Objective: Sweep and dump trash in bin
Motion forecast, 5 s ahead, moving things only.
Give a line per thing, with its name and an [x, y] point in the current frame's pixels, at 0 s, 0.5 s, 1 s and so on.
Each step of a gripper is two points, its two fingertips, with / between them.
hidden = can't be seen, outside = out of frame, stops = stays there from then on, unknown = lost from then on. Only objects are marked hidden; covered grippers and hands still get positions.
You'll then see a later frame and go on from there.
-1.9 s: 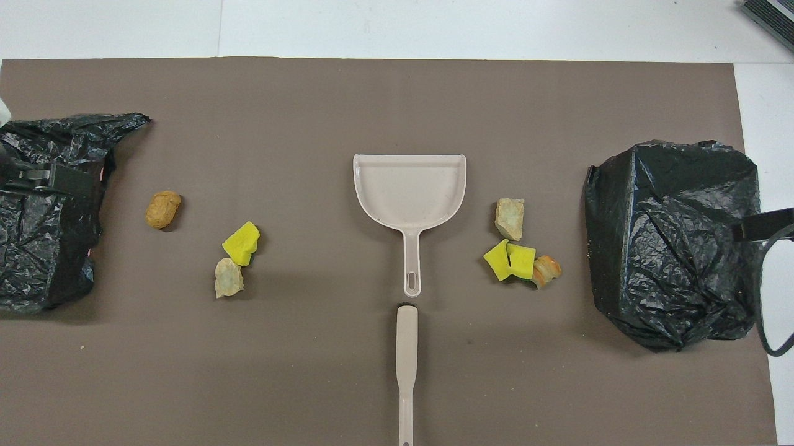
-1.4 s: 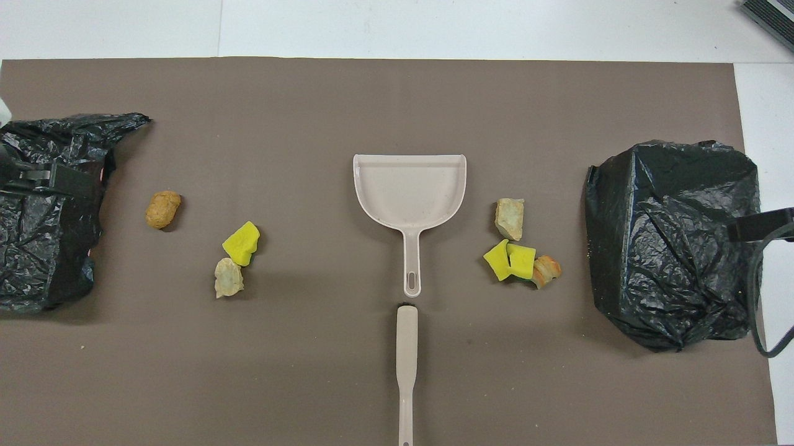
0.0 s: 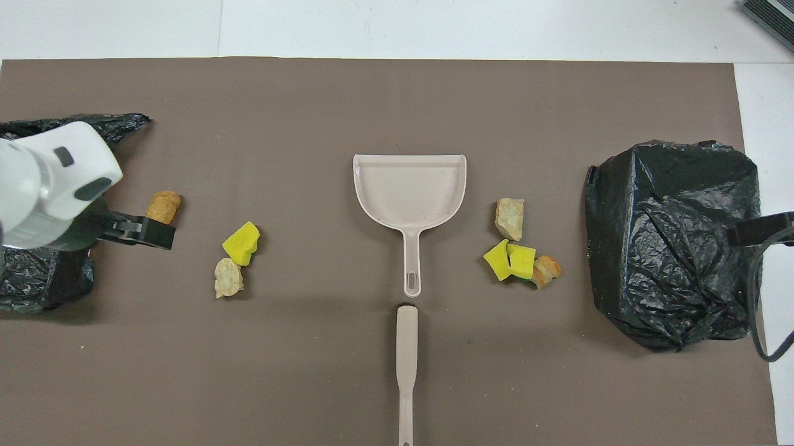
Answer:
beige hand brush: [407, 374] [407, 374] [407, 374] [407, 374] [407, 374] [407, 374] [404, 373] [375, 351] [297, 296] [220, 252] [139, 222]
robot's left gripper: [166, 240]/[103, 231] [269, 295]/[209, 284] [353, 342]/[299, 327] [408, 403]/[359, 388] [430, 426]/[382, 412] [433, 412]/[387, 402] [418, 410]/[394, 406] [382, 389]/[368, 388] [307, 321]/[293, 323] [225, 277]/[211, 279] [141, 242]/[125, 241]
robot's right gripper: outside/[733, 236] [726, 235]/[660, 243] [631, 226]/[574, 231] [603, 236]/[551, 238] [591, 239]/[539, 239] [590, 241]/[539, 241] [590, 242]/[538, 242] [578, 242]/[526, 242] [510, 230]/[458, 229] [443, 246]/[396, 243] [437, 261]/[393, 260]

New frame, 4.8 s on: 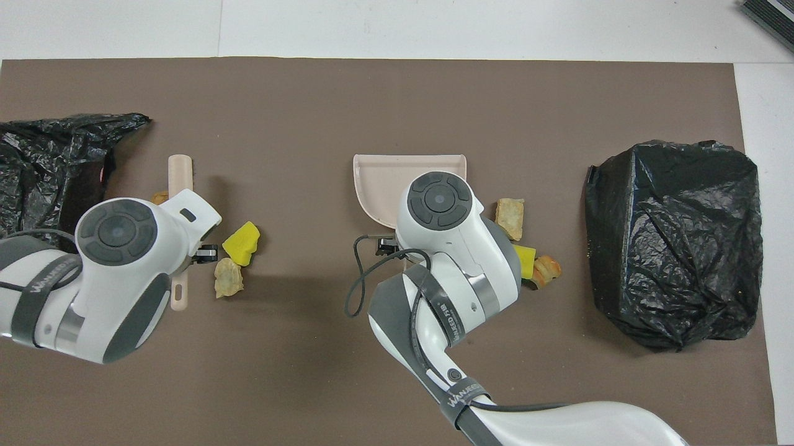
beige dustpan: [411, 201] [409, 201] [400, 199] [389, 197] [382, 238] [380, 261] [371, 271] stops
beige hand brush: [180, 229] [107, 218] [141, 238] [175, 257] [181, 285] [170, 295] [216, 301] [306, 315] [354, 331] [297, 292] [251, 269]
brown nugget: [163, 209] [164, 210] [178, 215] [215, 233] [234, 244] [232, 242] [247, 238] [320, 233] [302, 244] [273, 229] [230, 213]
yellow-green sponge piece: [241, 243] [241, 243] [241, 243] [251, 246] [300, 259] [301, 259] [301, 259] [324, 263] [351, 265] [312, 242] [272, 223]
pale striped pastry piece: [228, 278] [228, 278] [228, 278] [229, 278] [231, 282] [231, 282] [251, 279] [328, 284] [381, 294] stops
robot's left gripper: [186, 255]/[171, 256] [95, 245]/[80, 243] [134, 263]/[122, 258] [170, 287]/[158, 281] [173, 316]/[160, 312] [175, 320]/[160, 321] [228, 329]/[214, 329] [318, 339]/[305, 340] [362, 359]/[349, 358] [308, 319]/[295, 320] [259, 295]/[246, 295]
robot's right gripper: [440, 255]/[393, 253] [429, 265]/[401, 265] [419, 263]/[403, 264] [445, 254]/[432, 263] [457, 268]/[451, 283] [459, 272]/[455, 287] [446, 281]/[443, 296] stops

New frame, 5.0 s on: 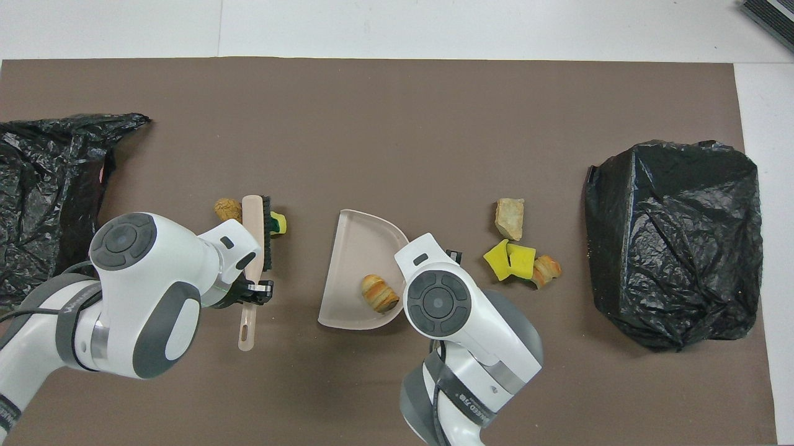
beige dustpan: [371, 271] [372, 271] [372, 270] [376, 269] [377, 269] [378, 265] [425, 237] [570, 225] [713, 242] [741, 253] [743, 264]
beige hand brush: [252, 269] [224, 253] [196, 238] [270, 270] [304, 289] [280, 280] [283, 285] [328, 332] [355, 364] [362, 365] [362, 365]
brown nugget: [230, 213] [230, 214] [231, 214] [307, 237] [352, 249] [364, 249] [408, 218] [546, 205] [689, 223] [714, 234] [702, 249]
yellow-green sponge piece: [272, 223] [274, 221] [277, 219] [355, 247] [392, 265] [396, 268] [440, 244] [582, 235] [729, 254] [765, 260] [744, 269]
pale striped pastry piece: [380, 292] [380, 292] [380, 291] [382, 291] [383, 290] [384, 287] [424, 262] [560, 254] [703, 271] [743, 280] [737, 289]
robot's left gripper: [259, 295]/[246, 295] [226, 273]/[213, 274] [205, 265]/[192, 266] [269, 291]/[256, 289] [320, 330]/[309, 325] [276, 304]/[263, 302] [283, 305]/[270, 306] [340, 356]/[326, 357] [367, 392]/[354, 394] [373, 373]/[336, 381] [351, 305]/[305, 316]
robot's right gripper: [448, 280]/[445, 295] [448, 280]/[445, 295] [450, 281]/[446, 297] [453, 285]/[449, 300] [453, 285]/[449, 300] [453, 285]/[449, 300] [499, 264]/[491, 279] [661, 259]/[653, 276] outside outside outside

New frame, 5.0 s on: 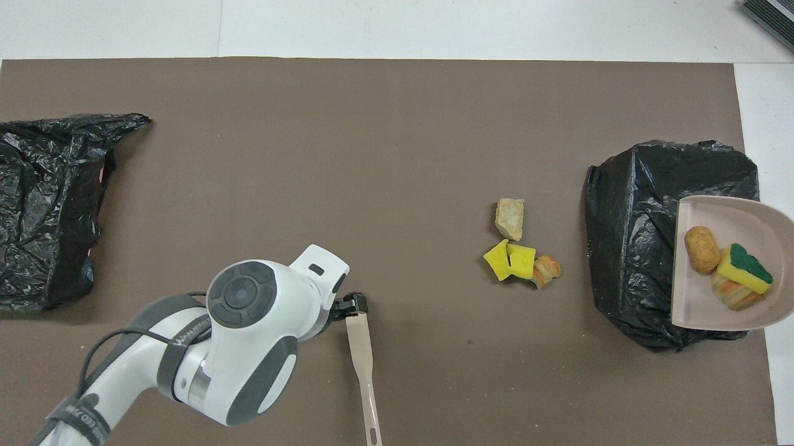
beige dustpan: [743, 264] [745, 267] [753, 268] [766, 264] [742, 245] [656, 208] [547, 175] [433, 156] [380, 156] [369, 166] [366, 171]
brown nugget: [702, 249] [677, 253] [657, 256] [661, 254] [657, 255] [657, 255] hidden [658, 255] stops
yellow-green sponge piece: [744, 269] [731, 272] [714, 277] [698, 280] [693, 282] [693, 282] hidden [693, 282] stops
pale striped pastry piece: [737, 289] [721, 291] [695, 298] [670, 300] [667, 299] [667, 299] hidden [667, 299] stops
robot's left gripper: [352, 306]/[305, 318] [284, 236]/[236, 244] [204, 203]/[152, 207] [132, 205]/[68, 204] [95, 205]/[28, 205] [86, 205]/[17, 205] stops
robot's right gripper: outside outside outside outside outside [780, 254]/[766, 272] [605, 261]/[585, 270] [431, 226]/[413, 229] [381, 229]/[366, 229] [374, 233]/[358, 232] [387, 229]/[345, 231]

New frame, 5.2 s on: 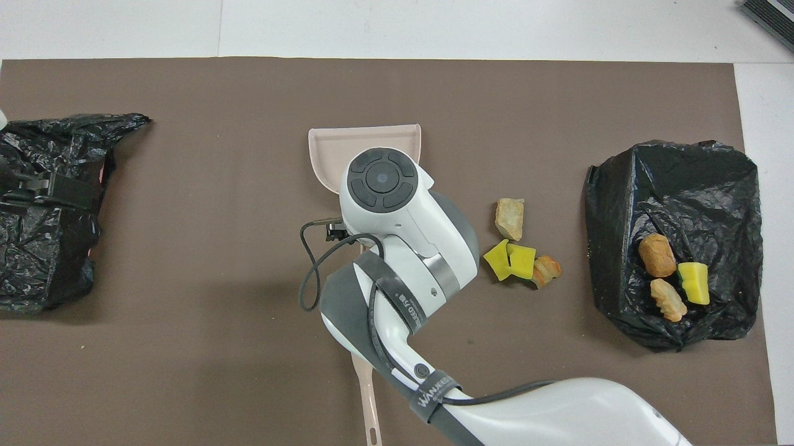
beige dustpan: [366, 171] [366, 171] [366, 171] [366, 171] [366, 171] [366, 171] [367, 171] [370, 171] [357, 157] [346, 173] [359, 224]
beige hand brush: [362, 365] [362, 365] [362, 365] [362, 365] [371, 366] [388, 367] [473, 324] [562, 259] [574, 275] [552, 291] [517, 298]
yellow sponge wedge: [498, 260] [498, 260] [498, 260] [498, 260] [498, 260] [498, 260] [498, 260] [498, 260] [498, 260] [492, 262] [457, 268]
yellow sponge block: [522, 260] [522, 260] [522, 260] [522, 260] [522, 260] [522, 260] [522, 260] [522, 260] [522, 260] [516, 262] [480, 269]
golden striped pastry piece: [546, 270] [546, 270] [546, 270] [546, 270] [546, 270] [546, 270] [546, 270] [546, 270] [545, 270] [538, 273] [504, 280]
robot's left gripper: [88, 205]/[21, 206] [121, 194]/[58, 193] [192, 192]/[132, 182] [275, 199]/[221, 186] [363, 210]/[314, 204] [384, 217]/[337, 214] [391, 226]/[352, 226] [383, 232]/[365, 233] [346, 218]/[330, 215] [291, 224]/[278, 213] [277, 251]/[273, 235]
robot's right gripper: [395, 234]/[345, 237] [403, 330]/[349, 344] [395, 388]/[348, 407] [394, 397]/[350, 415] [377, 405]/[364, 409] [405, 410]/[391, 414] [483, 375]/[467, 377] [573, 300]/[559, 301] [589, 316]/[574, 317] [568, 326]/[554, 328] [526, 334]/[512, 335]

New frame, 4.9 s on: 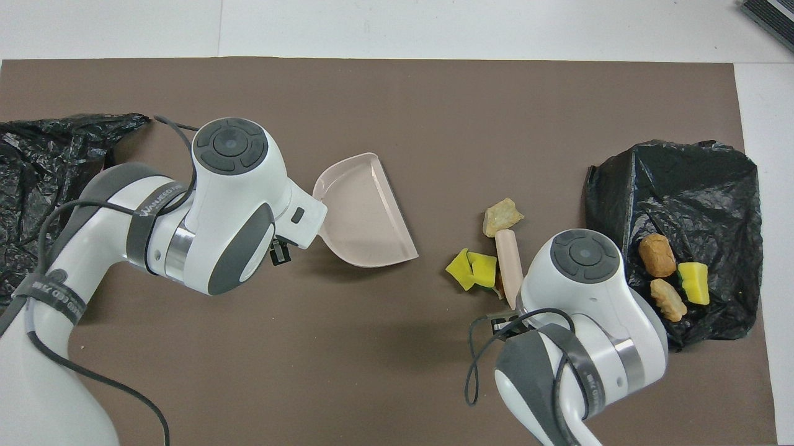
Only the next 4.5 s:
beige dustpan: [356, 216] [374, 265] [382, 278] [388, 291] [391, 292] [393, 281] [393, 272] [392, 270] [388, 266] [383, 261]
beige hand brush: [515, 301] [528, 286] [520, 292] [479, 302] [436, 306] [493, 260] [534, 222] [513, 242] [480, 255] [455, 264]
beige bread chunk: [501, 217] [499, 222] [499, 221] [491, 224] [499, 212] [499, 212] [494, 217] [471, 226] [435, 240] [405, 250]
yellow sponge wedge: [460, 269] [444, 265] [443, 266] [431, 272] [382, 284] [372, 276] [370, 270] [367, 270] [364, 267] [361, 263]
yellow sponge block: [483, 269] [468, 269] [467, 269] [453, 271] [403, 276] [385, 258] [379, 250] [375, 250] [372, 245] [370, 239]
golden striped pastry piece: [506, 280] [493, 280] [493, 280] hidden [435, 287] [409, 269] [406, 259] [402, 256] [395, 256] [387, 256]
robot's left gripper: [279, 244]/[274, 228] [295, 284]/[294, 267] [303, 295]/[302, 278] [311, 312]/[309, 295] [316, 310]/[315, 293] [317, 304]/[314, 288] [317, 302]/[313, 286] [317, 307]/[311, 292] [317, 306]/[311, 290] [308, 292]/[304, 276]
robot's right gripper: [529, 336]/[515, 338] [546, 323]/[531, 325] [540, 327]/[526, 329] [492, 337]/[478, 338] [446, 343]/[433, 344] [510, 302]/[496, 304] [559, 243]/[547, 249] [528, 270]/[516, 275] [460, 315]/[449, 320] [471, 303]/[457, 305]

